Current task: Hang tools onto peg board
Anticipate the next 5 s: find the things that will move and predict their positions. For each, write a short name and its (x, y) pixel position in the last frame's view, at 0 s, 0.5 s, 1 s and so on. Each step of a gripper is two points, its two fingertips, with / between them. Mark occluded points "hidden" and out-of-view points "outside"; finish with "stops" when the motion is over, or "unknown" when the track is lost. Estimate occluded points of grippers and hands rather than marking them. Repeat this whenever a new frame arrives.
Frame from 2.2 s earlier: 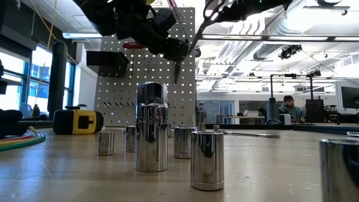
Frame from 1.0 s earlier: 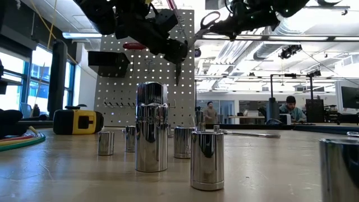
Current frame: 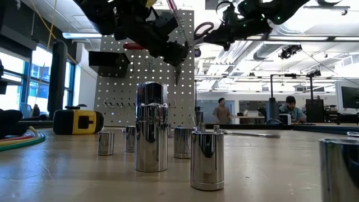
red and black scissors: (195, 40) (192, 39) (189, 38) (188, 39) (187, 48) (184, 54) (184, 54) (184, 54) (184, 53) (182, 53) (181, 54)
robot's left gripper: (174, 56)/(180, 60) (173, 57)/(179, 61) (173, 58)/(179, 62) (173, 59)/(179, 63) (173, 59)/(179, 63) (173, 61)/(179, 64) (162, 34)/(168, 38) (162, 43)/(168, 46) (156, 56)/(160, 61) (154, 65)/(158, 70) (156, 66)/(160, 70)
robot's right gripper: (204, 39)/(204, 40) (200, 39)/(200, 39) (197, 37)/(197, 38) (197, 36)/(197, 37) (194, 36)/(195, 38) (201, 30)/(202, 32) (211, 43)/(212, 44) (205, 58)/(206, 60) (200, 52)/(201, 54) (197, 48)/(198, 50) (193, 41)/(194, 42)

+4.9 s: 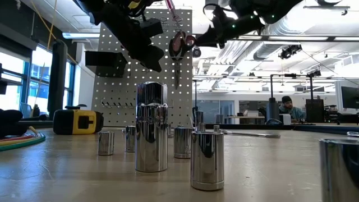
robot's left gripper: (155, 66)/(160, 70) (157, 67)/(162, 70) (157, 71)/(160, 75) (137, 86)/(137, 90) (119, 102)/(119, 107) (132, 104)/(134, 108) (137, 110)/(140, 112) (140, 111)/(142, 111) (138, 123)/(140, 125) (141, 123)/(142, 124) (145, 119)/(147, 120)
robot's right gripper: (194, 42)/(195, 44) (193, 41)/(194, 42) (201, 38)/(203, 39) (219, 52)/(220, 54) (227, 52)/(225, 55) (241, 96)/(238, 99) (241, 99)/(238, 102) (241, 100)/(238, 102) (239, 97)/(235, 99) (237, 96)/(234, 98) (215, 84)/(215, 85)

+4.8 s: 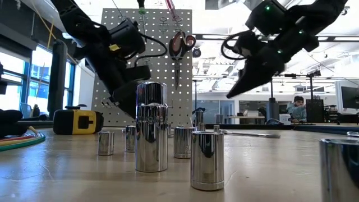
red and black scissors: (181, 54) (181, 54) (176, 53) (173, 53) (172, 53) (174, 54) (177, 55) (186, 56) (202, 58) (212, 59) (220, 60)
grey pegboard: (144, 68) (144, 68) (139, 68) (136, 68) (135, 68) (137, 68) (140, 68) (150, 70) (165, 72) (177, 73) (186, 74)
robot's left gripper: (143, 121)/(144, 122) (145, 119)/(148, 120) (147, 118)/(149, 119) stops
robot's right gripper: (228, 96)/(227, 97) (212, 76)/(212, 79) (192, 88)/(194, 91) (185, 88)/(186, 90) (180, 79)/(181, 81) (179, 75)/(179, 77) (179, 80)/(179, 82) (192, 84)/(192, 85) (208, 84)/(208, 85) (218, 87)/(218, 87) (226, 84)/(226, 85)

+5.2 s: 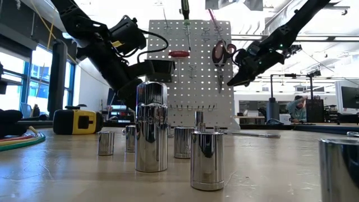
small chrome socket: hidden hidden hidden hidden hidden hidden hidden hidden hidden (160, 59) (163, 43)
robot's left gripper: (149, 116)/(151, 118) (149, 116)/(151, 118) (147, 118)/(149, 120) (137, 124)/(136, 125) (140, 115)/(140, 117) (143, 118)/(143, 119) (141, 127)/(141, 128) (144, 126)/(144, 126) (146, 117)/(146, 117) (162, 56)/(162, 56) (164, 41)/(164, 41)
robot's right gripper: (229, 85)/(229, 86) (230, 86)/(230, 87) (235, 76)/(235, 80) (243, 57)/(243, 61) (249, 47)/(247, 54) (252, 39)/(247, 48) (255, 33)/(248, 41) (258, 28)/(250, 36) (257, 27)/(249, 34) (262, 85)/(254, 89) (264, 102)/(257, 105)

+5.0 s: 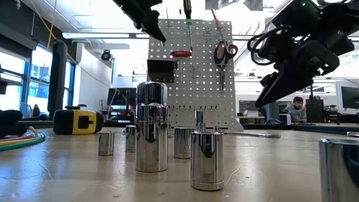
robot's left gripper: (164, 41)/(164, 41) (162, 60)/(163, 60) (162, 60)/(163, 60) (162, 45)/(164, 46) (160, 36)/(159, 35) (156, 75)/(157, 73) (147, 85)/(148, 83) (148, 83)/(149, 81) (149, 84)/(151, 82) (150, 87)/(152, 85) (150, 87)/(151, 85)
robot's right gripper: (264, 102)/(257, 105) (259, 96)/(252, 100) (253, 93)/(247, 97) (236, 83)/(234, 85) (225, 73)/(225, 76) (211, 85)/(211, 87) (200, 109)/(201, 109) (198, 108)/(199, 110) (199, 116)/(200, 117) stops

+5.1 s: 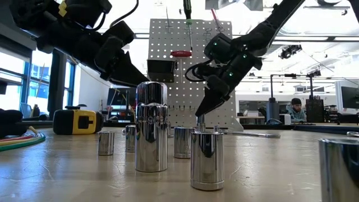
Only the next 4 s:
long chrome socket: (200, 121) (185, 103) (169, 56) (167, 37) (166, 47) (165, 56) hidden hidden hidden
robot's right gripper: (198, 115)/(198, 116) (183, 95)/(183, 96) (164, 43)/(165, 44) (168, 31)/(169, 32) (165, 48)/(166, 49) (165, 50)/(167, 51) (163, 49)/(166, 51) (167, 29)/(169, 31) (198, 12)/(197, 16)

